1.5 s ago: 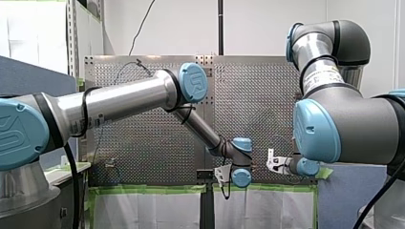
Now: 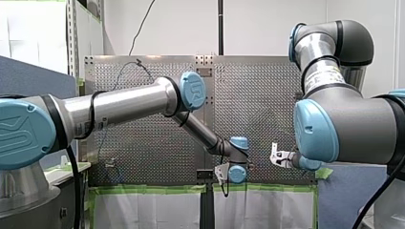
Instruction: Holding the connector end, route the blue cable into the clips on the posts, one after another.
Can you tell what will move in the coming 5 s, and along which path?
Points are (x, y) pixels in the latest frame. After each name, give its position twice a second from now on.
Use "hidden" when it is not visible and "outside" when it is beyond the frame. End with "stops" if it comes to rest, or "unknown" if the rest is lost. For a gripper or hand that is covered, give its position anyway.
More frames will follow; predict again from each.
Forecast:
robot's left gripper: (242, 163) (242, 162) (242, 169) (244, 161) (237, 159) (235, 154) (233, 155) (235, 161) (240, 164) (246, 169) (253, 163)

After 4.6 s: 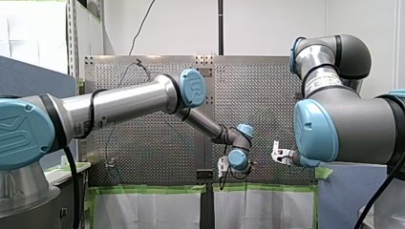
robot's left gripper: (248, 168) (253, 163) (252, 163) (252, 163) (251, 166) (255, 151) (248, 144) (234, 132) (217, 119) (208, 107) (204, 97)

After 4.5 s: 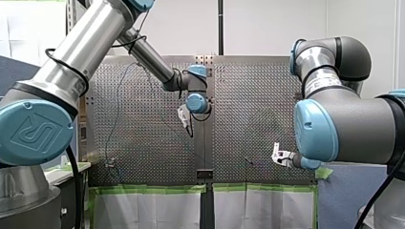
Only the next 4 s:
blue cable: (168, 124) (168, 124) (168, 124) (169, 122) (171, 120) (172, 118) stops
robot's left gripper: (208, 107) (204, 97) (197, 92) (189, 89) (184, 103) (178, 115) stops
robot's right gripper: (280, 160) (280, 160) (281, 161) (286, 158) (288, 148) (284, 135) stops

